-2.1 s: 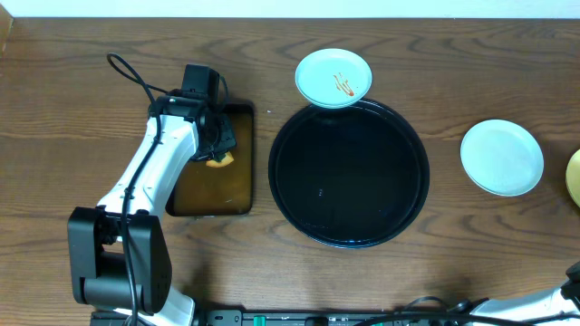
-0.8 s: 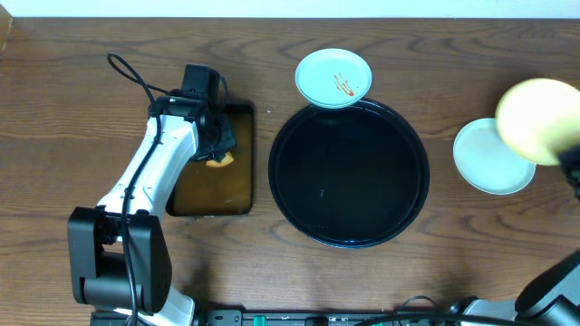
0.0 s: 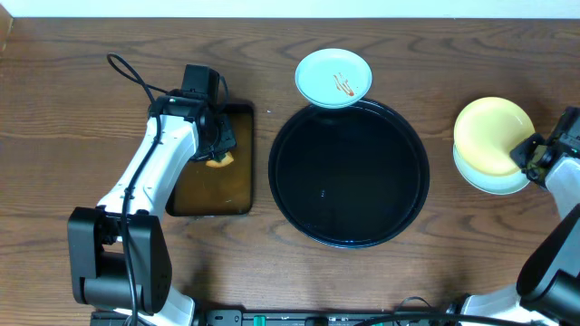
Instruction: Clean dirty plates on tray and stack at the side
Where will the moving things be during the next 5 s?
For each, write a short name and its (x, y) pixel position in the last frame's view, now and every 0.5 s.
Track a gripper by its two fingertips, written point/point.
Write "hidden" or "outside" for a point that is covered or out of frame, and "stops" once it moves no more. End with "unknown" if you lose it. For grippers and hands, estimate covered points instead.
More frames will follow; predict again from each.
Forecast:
light blue plate with sauce stain: (333, 78) (333, 78) (333, 78) (333, 78) (333, 78) (333, 78) (339, 90) (346, 110) (340, 124) (331, 137) (326, 142)
yellow plate: (495, 136) (496, 157) stops
robot's right gripper: (532, 159)/(534, 161) (514, 159)/(517, 162) (414, 94)/(431, 96) (372, 57)/(393, 59) (364, 75)/(383, 78) (360, 85)/(374, 91) (365, 86)/(365, 86) (382, 103)/(382, 103) (366, 155)/(366, 155) (366, 141)/(367, 141) (346, 132)/(358, 131)

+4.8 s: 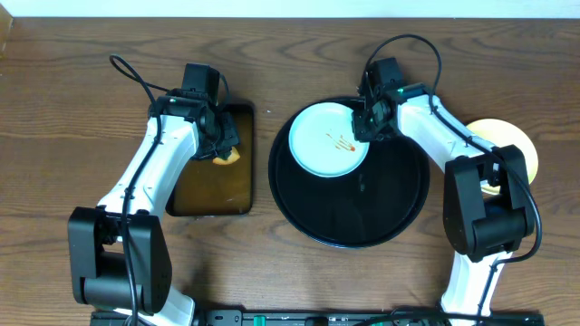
light blue plate with sauce stain: (329, 139) (321, 147) (320, 155) (335, 165) (354, 163) (349, 157) (342, 157) (344, 162) (351, 174) (365, 170) (371, 158)
robot's right gripper: (357, 133)/(366, 132) (331, 153)/(343, 151) (323, 181)/(329, 180) (362, 182)/(368, 181) (371, 136)/(379, 135) (322, 147)/(330, 145) (306, 157)/(318, 154) (304, 171)/(310, 169) (321, 198)/(321, 198) (339, 196)/(339, 196) (337, 180)/(337, 180)

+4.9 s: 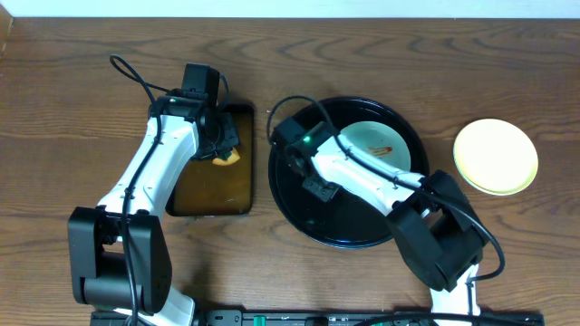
light blue plate with sauce stain: (371, 158) (370, 159) (369, 161) (368, 162) (368, 164) (370, 171) (371, 172) (371, 172) (353, 175) (337, 167) (331, 171)
robot's right gripper: (338, 180)/(338, 180) (330, 180)/(331, 179) (331, 165)/(334, 163) (386, 177)/(387, 178) (377, 186)/(386, 191) (370, 199)/(377, 205) (378, 185)/(387, 196) (367, 203)/(376, 215) (373, 207)/(373, 207) (372, 188)/(372, 188) (369, 171)/(369, 171)

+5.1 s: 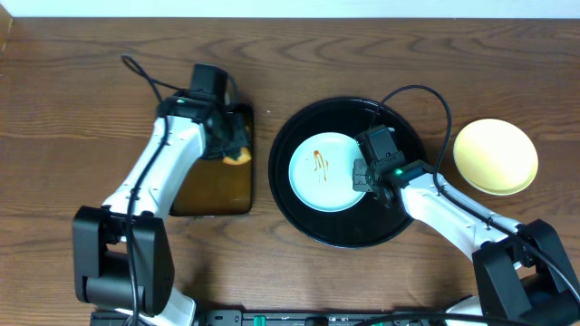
light blue plate with sauce stain: (330, 172) (330, 178) (330, 181) (330, 182) (330, 183) (329, 184) (329, 187) (336, 186) (337, 183) (334, 182) (333, 180)
yellow and green sponge: (236, 152) (300, 157) (323, 171) (331, 178) (325, 178) (311, 173) (304, 179) (295, 167) (268, 158) (232, 152) (234, 158)
robot's left gripper: (235, 145)/(237, 144) (299, 156)/(301, 156) (324, 173)/(326, 173) (331, 173)/(333, 173) (319, 174)/(321, 174) (299, 173)/(303, 172) (300, 179)/(302, 179) (294, 160)/(296, 160) (257, 148)/(259, 148) (226, 144)/(227, 143) (227, 155)/(229, 155)
robot's right gripper: (369, 172)/(369, 172) (369, 177)/(369, 177) (370, 180)/(370, 180) (370, 181)/(370, 181) (371, 184)/(371, 184) (370, 184)/(370, 184) (372, 187)/(372, 187) (379, 191)/(379, 191) (376, 182)/(377, 182) (372, 181)/(372, 181) (372, 181)/(372, 181)

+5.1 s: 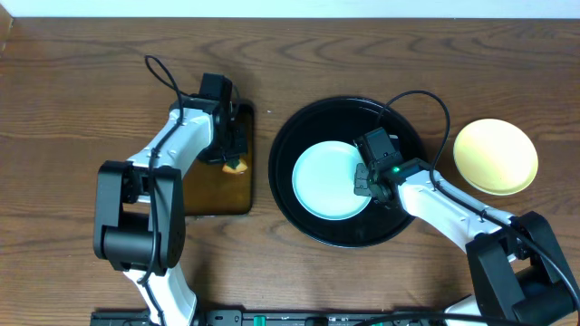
light blue plate with sauce stain: (333, 180) (333, 180) (333, 180) (333, 180) (331, 179) (327, 173) (330, 169) (345, 160) (361, 158) (377, 158) (381, 158)
yellow and green sponge: (234, 159) (222, 164) stops
robot's left gripper: (232, 156)/(234, 155) (217, 159)/(219, 159) (216, 162)/(217, 162) (217, 164)/(229, 163) (199, 145)/(232, 141) stops
robot's right gripper: (372, 181)/(372, 181) (372, 181)/(372, 181) (372, 181)/(372, 181) (372, 181)/(372, 181) (369, 179)/(369, 179) (364, 171)/(364, 171) (368, 156)/(368, 156) (383, 140)/(383, 140) (389, 136)/(389, 136) (403, 123)/(403, 123) (411, 131)/(416, 130)

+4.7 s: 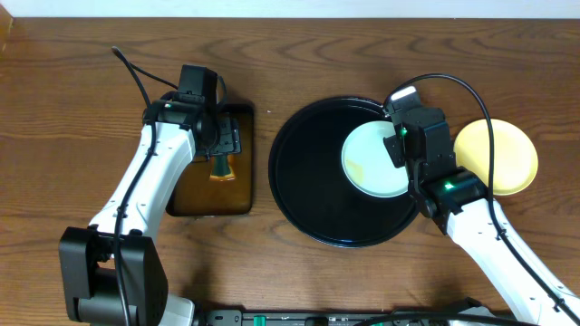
light blue plate with sauce stain: (381, 158) (381, 158) (382, 158) (382, 158) (377, 159) (363, 151) (356, 137) (366, 130) (391, 126) (456, 141) (493, 153)
robot's right gripper: (409, 119)/(409, 119) (414, 150)/(427, 150) (415, 171)/(430, 179) (405, 186)/(417, 195) (404, 187)/(409, 191) (398, 163)/(398, 163) (397, 134)/(397, 134) (408, 111)/(408, 111) (415, 102)/(415, 102) (504, 126)/(504, 126) (511, 141)/(511, 142)

